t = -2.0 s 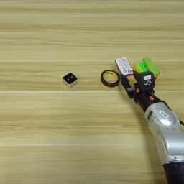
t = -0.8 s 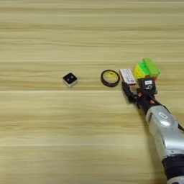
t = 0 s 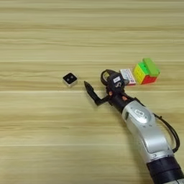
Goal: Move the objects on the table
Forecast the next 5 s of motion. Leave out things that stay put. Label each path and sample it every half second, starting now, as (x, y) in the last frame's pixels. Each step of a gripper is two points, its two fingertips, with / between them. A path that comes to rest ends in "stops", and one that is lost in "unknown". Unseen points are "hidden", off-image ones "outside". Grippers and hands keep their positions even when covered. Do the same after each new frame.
black and silver square camera: (70, 80) (70, 80) (70, 80) (70, 80) (70, 80) (70, 80) (75, 75) (95, 90) (100, 100) stops
black robot gripper: (85, 81)/(107, 70) (64, 89)/(83, 74) (64, 87)/(81, 72) (64, 86)/(80, 74) (64, 85)/(78, 75) (64, 85)/(76, 76) (70, 79)/(82, 72) (89, 94)/(101, 87) (94, 103)/(107, 98) (93, 103)/(108, 97) (96, 91)/(118, 84)

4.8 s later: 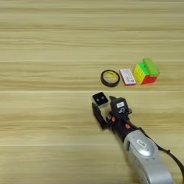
green rectangular block: (151, 67) (151, 67) (151, 67) (151, 67) (151, 67) (151, 67) (151, 66) (150, 66) (141, 61) (110, 60) (91, 66)
black robot gripper: (92, 103)/(110, 96) (102, 74)/(129, 66) (115, 71)/(141, 66) (127, 68)/(153, 66) (139, 64)/(165, 66) (141, 65)/(161, 65) (143, 66)/(156, 65) (144, 65)/(154, 64) (136, 60)/(145, 59) (106, 60)/(114, 58) (87, 66)/(95, 63)

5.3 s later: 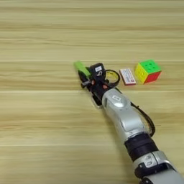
green rectangular block: (82, 70) (82, 71) (81, 73) (81, 74) (82, 74) (82, 77) (82, 80) stops
black robot gripper: (78, 70)/(87, 67) (78, 72)/(86, 69) (78, 74)/(85, 70) (78, 75)/(85, 71) (78, 75)/(85, 71) (75, 77)/(88, 71) (77, 71)/(96, 64) (93, 64)/(117, 58) (115, 60)/(142, 57) (140, 59)/(169, 58) (138, 62)/(165, 62)

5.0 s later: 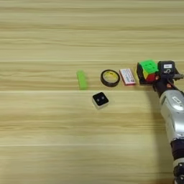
Rubik's cube: (148, 72) (148, 72) (148, 72) (147, 69) (138, 63) (114, 63) (113, 70) (113, 70) (113, 70) (113, 70) (118, 68)
black robot gripper: (138, 62)/(165, 62) (139, 68)/(163, 66) (139, 69)/(160, 67) (140, 67)/(158, 66) (130, 62)/(149, 60) (106, 63)/(125, 59) (106, 70)/(124, 66) (105, 71)/(126, 66) (103, 71)/(127, 65) (104, 70)/(126, 64) (111, 67)/(129, 63)

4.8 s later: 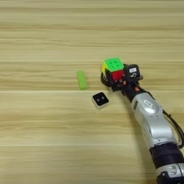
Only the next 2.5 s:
Rubik's cube: (113, 70) (124, 64) (159, 69) (156, 73) stops
black robot gripper: (106, 69)/(124, 64) (118, 64)/(136, 61) (152, 67)/(171, 67) (146, 72)/(168, 71) (146, 56)/(175, 56) (114, 53)/(142, 53)

